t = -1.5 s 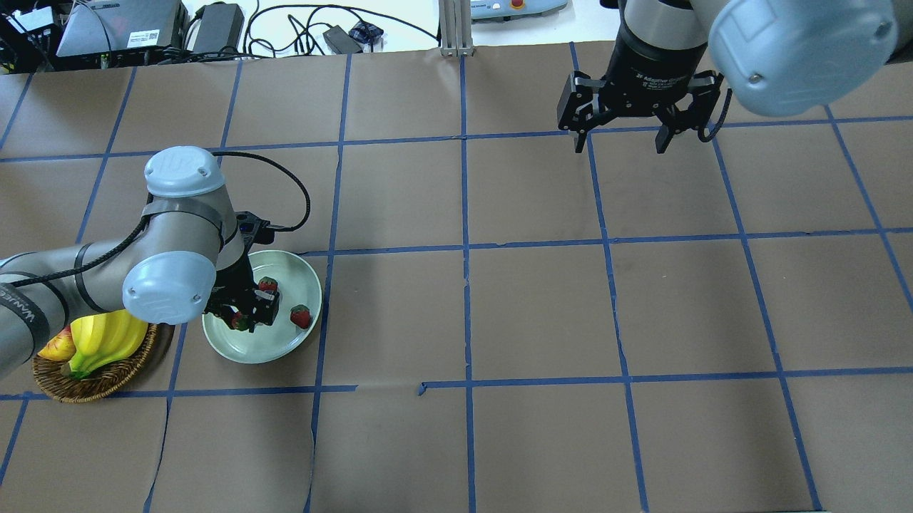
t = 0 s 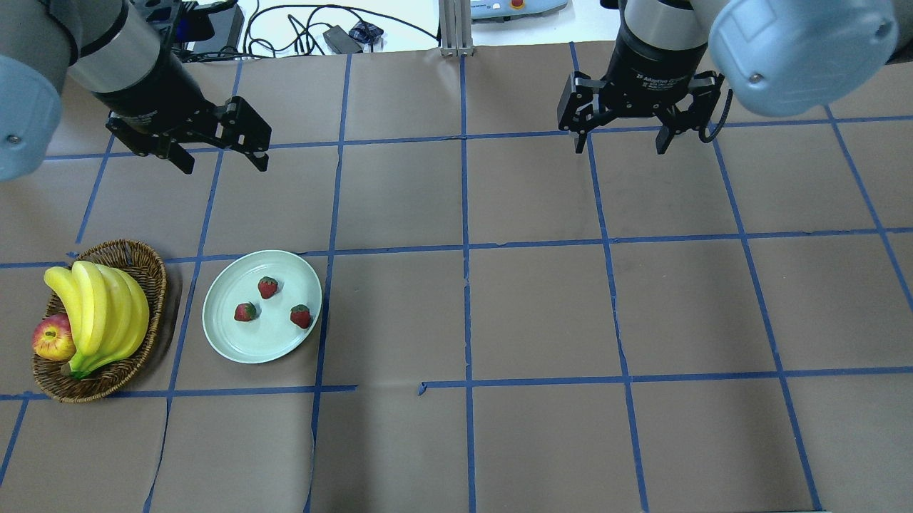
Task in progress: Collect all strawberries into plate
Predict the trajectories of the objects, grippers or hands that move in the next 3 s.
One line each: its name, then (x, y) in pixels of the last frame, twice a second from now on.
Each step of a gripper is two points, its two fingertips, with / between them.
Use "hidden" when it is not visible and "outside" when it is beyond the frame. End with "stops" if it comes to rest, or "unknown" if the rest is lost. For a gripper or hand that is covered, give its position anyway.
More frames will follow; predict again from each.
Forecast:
robot's left gripper: (194, 168)/(262, 165) (214, 162)/(287, 159) (193, 167)/(271, 163) (198, 171)/(275, 167) (204, 159)/(280, 155) stops
robot's right gripper: (582, 147)/(656, 148) (581, 147)/(656, 148) (581, 146)/(656, 147) (581, 145)/(656, 146) (585, 137)/(662, 138) (585, 129)/(662, 129) (584, 128)/(662, 129)

